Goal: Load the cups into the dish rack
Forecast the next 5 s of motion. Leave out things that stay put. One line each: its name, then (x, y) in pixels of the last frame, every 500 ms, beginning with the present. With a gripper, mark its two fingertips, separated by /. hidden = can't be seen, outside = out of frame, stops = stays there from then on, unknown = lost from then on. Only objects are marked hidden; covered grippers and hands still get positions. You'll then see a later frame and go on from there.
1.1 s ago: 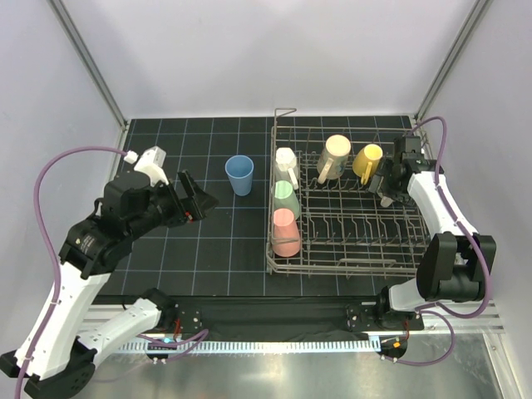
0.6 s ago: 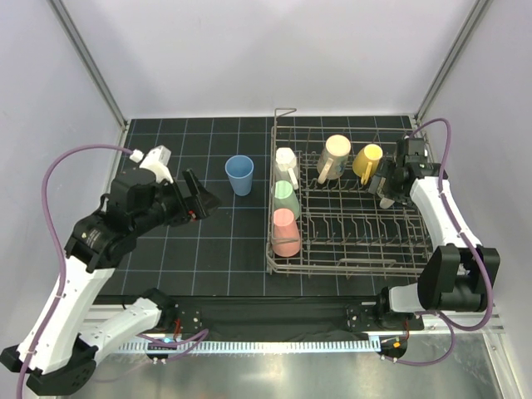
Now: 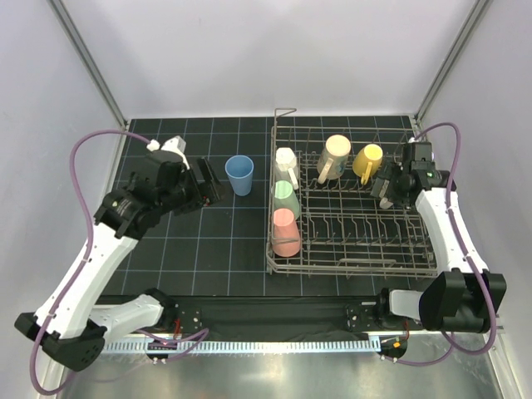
blue plastic cup: (240, 175) (240, 175) (240, 175) (241, 178) (234, 162) (228, 146) (234, 151) (225, 153) (228, 158) (259, 159) (310, 183)
robot's left gripper: (199, 201)/(226, 192) (207, 184)/(230, 170) (218, 180)/(236, 169) (221, 187)/(233, 180) (220, 183)/(220, 183) (217, 154)/(217, 154) (212, 156)/(212, 156) (210, 158)/(210, 158) (214, 162)/(214, 162) (220, 173)/(225, 164) (208, 195)/(224, 182)
robot's right gripper: (377, 197)/(405, 207) (378, 196)/(408, 207) (373, 202)/(403, 213) (374, 209)/(404, 220) (360, 207)/(386, 215) (305, 191)/(323, 191) (284, 169)/(285, 161) (256, 161)/(253, 157) (243, 146)/(240, 147) (247, 148)/(252, 149) (329, 170)/(350, 170)

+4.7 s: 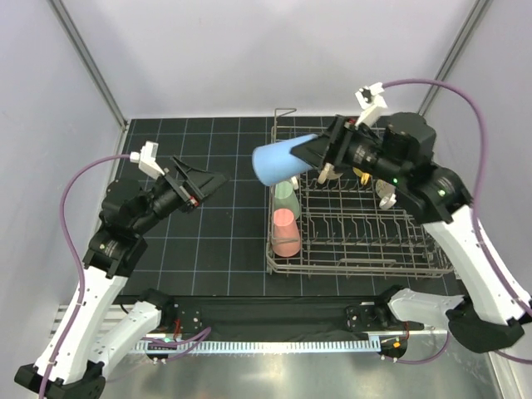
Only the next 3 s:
blue plastic cup: (287, 159) (331, 205) (347, 226) (343, 232) (338, 235) stops
robot's left gripper: (216, 187)/(227, 175) (208, 199)/(224, 186) (208, 205)/(225, 190) (208, 208)/(225, 193) (209, 211)/(227, 195) (221, 222)/(240, 207) (231, 231)/(249, 222)
robot's right gripper: (293, 150)/(308, 150) (340, 199)/(363, 199) (345, 211)/(369, 211) (337, 221)/(359, 220) (332, 224)/(353, 223) (325, 217)/(357, 215) (324, 212)/(356, 213)

